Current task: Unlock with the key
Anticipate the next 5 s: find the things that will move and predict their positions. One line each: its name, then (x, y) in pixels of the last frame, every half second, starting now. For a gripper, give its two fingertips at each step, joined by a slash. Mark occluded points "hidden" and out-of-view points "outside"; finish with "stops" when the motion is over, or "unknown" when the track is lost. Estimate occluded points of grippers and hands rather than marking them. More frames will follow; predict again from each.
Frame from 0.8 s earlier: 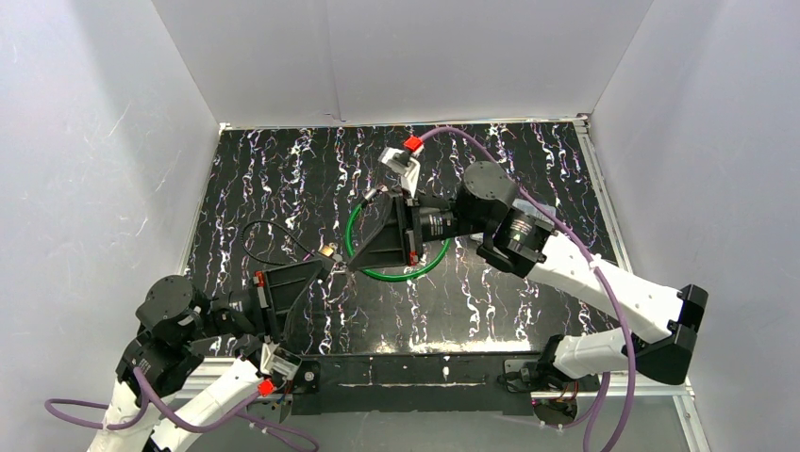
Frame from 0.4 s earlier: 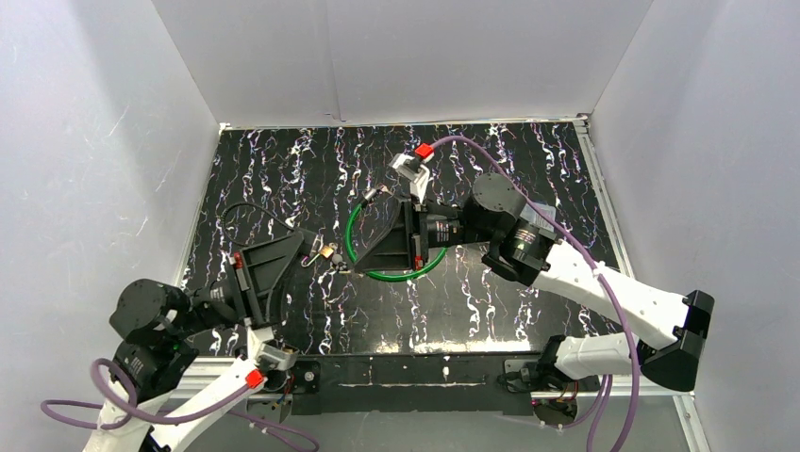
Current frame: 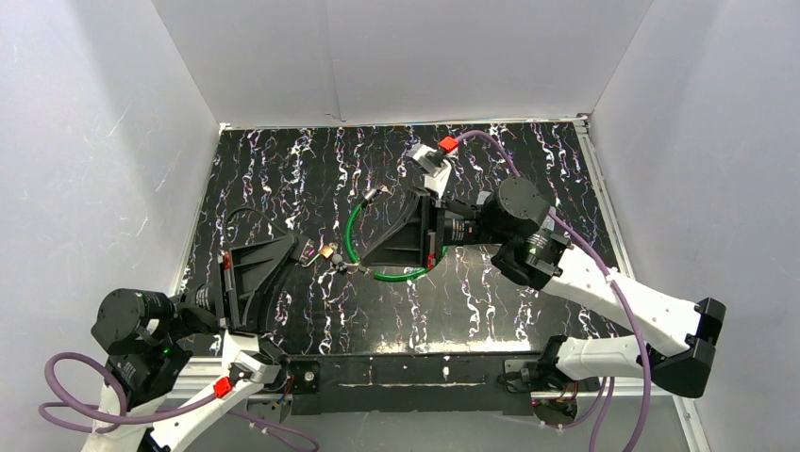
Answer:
small silver key: (356, 268) (355, 267) (354, 265) (353, 263) (351, 261) (350, 259) (349, 257) (348, 256) (347, 254) stops
right gripper: (360, 260)/(362, 265) (359, 258)/(361, 263) (357, 256)/(360, 261) (356, 254)/(359, 259) (355, 253)/(357, 258) (354, 251)/(356, 256) (352, 249)/(355, 254) (351, 247)/(353, 252) (350, 245)/(352, 250) stops

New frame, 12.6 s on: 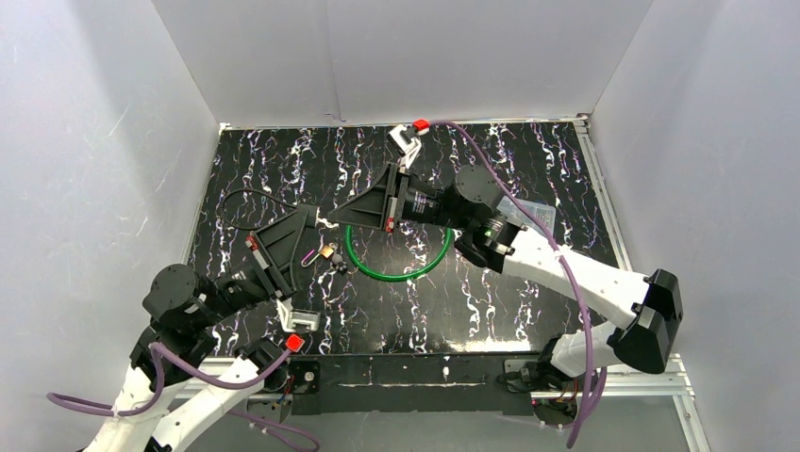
black cable lock: (269, 210) (271, 206) (274, 204) (280, 211) (288, 218) (295, 223) (300, 227) (305, 234) stops
small silver key: (326, 222) (327, 220) (328, 217) (331, 228) (335, 240) (344, 249) (350, 255) (352, 263) stops
left gripper: (306, 209)/(310, 215) (308, 207)/(312, 213) (310, 206)/(314, 212) (316, 214)/(320, 220) (324, 226)/(327, 232) (333, 234)/(335, 240) (337, 240)/(339, 246) (340, 248)/(341, 254) stops
right gripper: (328, 215)/(330, 220) (327, 211)/(329, 216) (326, 207)/(329, 214) (328, 223)/(330, 229) (328, 231)/(331, 237) (330, 223)/(332, 228) (321, 224)/(324, 229) (313, 227)/(315, 232) (315, 229)/(318, 234) (313, 233)/(316, 238) (311, 236)/(315, 241)

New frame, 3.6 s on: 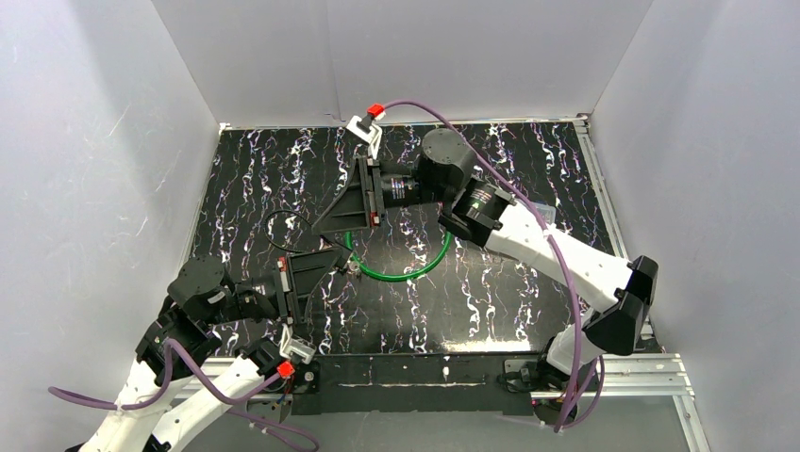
black cable lock: (306, 235) (307, 236) (307, 237) (308, 237) hidden hidden hidden hidden (335, 270) stops
left gripper: (340, 250)/(341, 256) (340, 250)/(342, 257) (341, 251)/(342, 258) (342, 252)/(343, 259) (345, 254)/(345, 261) (347, 255)/(346, 264) (350, 256)/(348, 266) (352, 257)/(350, 269) (345, 262)/(344, 272) (343, 262)/(342, 272) (338, 245)/(330, 291)
right gripper: (311, 227)/(314, 232) (315, 230)/(318, 235) (313, 233)/(316, 238) (313, 237)/(316, 242) (320, 242)/(322, 249) (326, 247)/(328, 256) (333, 251)/(334, 263) (341, 256)/(340, 270) (369, 242)/(366, 277) (374, 245)/(373, 284) (363, 257)/(362, 277)

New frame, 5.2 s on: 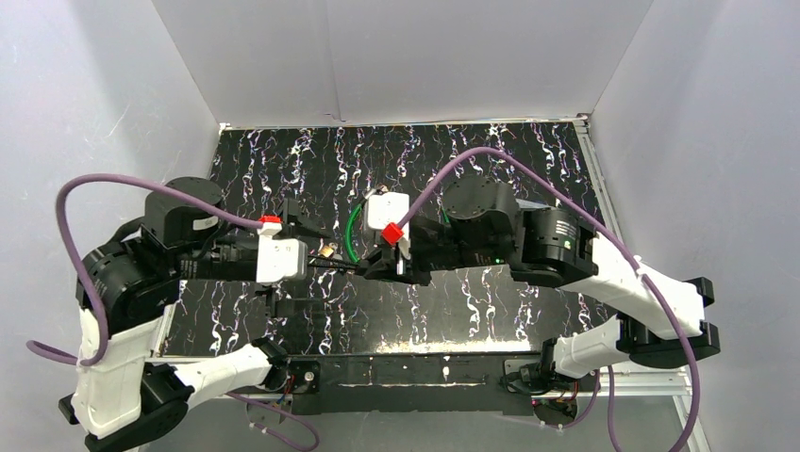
black cable lock: (328, 263) (329, 264) (331, 265) hidden hidden hidden (330, 283) (326, 280) (322, 276) (319, 271) (319, 265)
left gripper: (334, 235)/(322, 303) (343, 241)/(332, 294) (352, 248)/(342, 284) (345, 245)/(335, 293) (335, 241)/(327, 304) (338, 255)/(332, 300) (331, 245)/(328, 297) (333, 252)/(330, 292) (340, 271)/(336, 284) (338, 269)/(335, 280) (340, 265)/(337, 274)
right gripper: (358, 262)/(356, 272) (344, 261)/(344, 271) (331, 260)/(331, 270) (322, 262)/(322, 272) (312, 265)/(312, 276) (312, 270)/(312, 281) (330, 276)/(330, 287) (333, 275)/(333, 285) (331, 268)/(331, 281) (345, 255)/(342, 274) (353, 247)/(349, 273)

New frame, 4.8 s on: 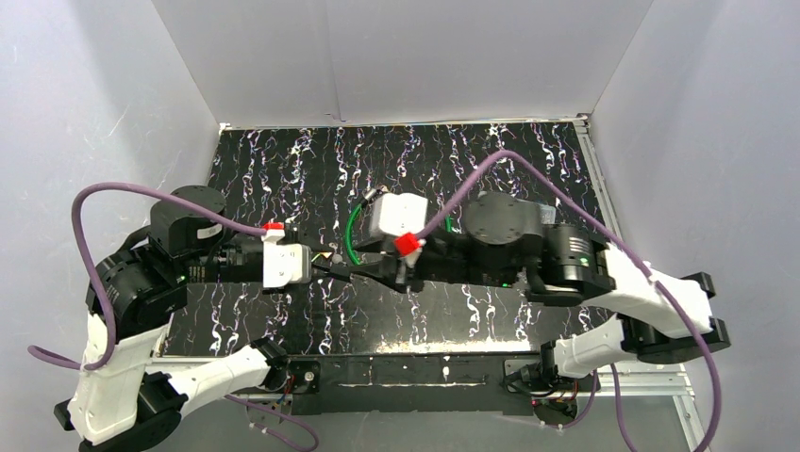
small silver key: (356, 278) (363, 271) (368, 266) hidden hidden hidden (360, 269) (357, 268) stops
left gripper: (338, 268)/(335, 277) (344, 258)/(342, 269) (349, 249)/(345, 268) (348, 242)/(343, 280) (348, 239)/(342, 289) (351, 259)/(346, 277) (354, 263)/(350, 274) (352, 262)/(349, 273) stops
right gripper: (354, 247)/(350, 270) (353, 246)/(348, 279) (351, 249)/(346, 284) (348, 257)/(345, 280) (345, 263)/(343, 277) (343, 260)/(342, 276) (366, 245)/(363, 279) (358, 257)/(356, 277) (357, 262)/(356, 273) (360, 260)/(359, 269) (362, 258)/(361, 266)

